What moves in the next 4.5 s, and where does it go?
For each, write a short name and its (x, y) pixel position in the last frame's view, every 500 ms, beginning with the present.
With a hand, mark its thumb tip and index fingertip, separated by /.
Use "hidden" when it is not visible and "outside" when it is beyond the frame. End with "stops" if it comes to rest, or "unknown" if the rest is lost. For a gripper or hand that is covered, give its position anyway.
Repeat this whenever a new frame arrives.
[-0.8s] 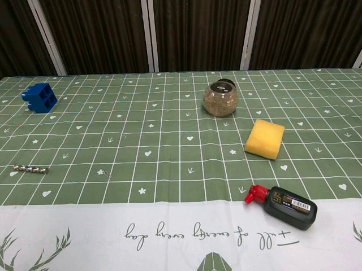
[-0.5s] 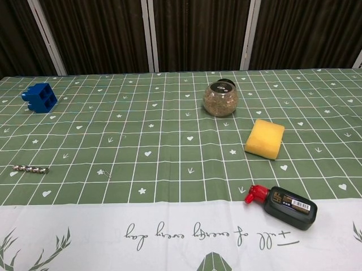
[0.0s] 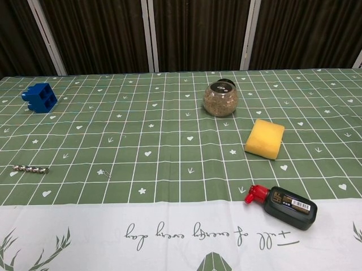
silver beaded metal rod: (31, 169) (31, 169) (31, 169) (31, 169) (31, 169) (31, 169) (32, 170) (40, 151) (62, 129) (88, 131)
five-fingered robot hand: outside outside outside (0, 172)/(12, 156) (7, 171)/(14, 161) (12, 170)/(17, 164) (15, 170)/(18, 164) (22, 148)/(25, 142) (45, 121)/(48, 116) (71, 120)/(75, 116)

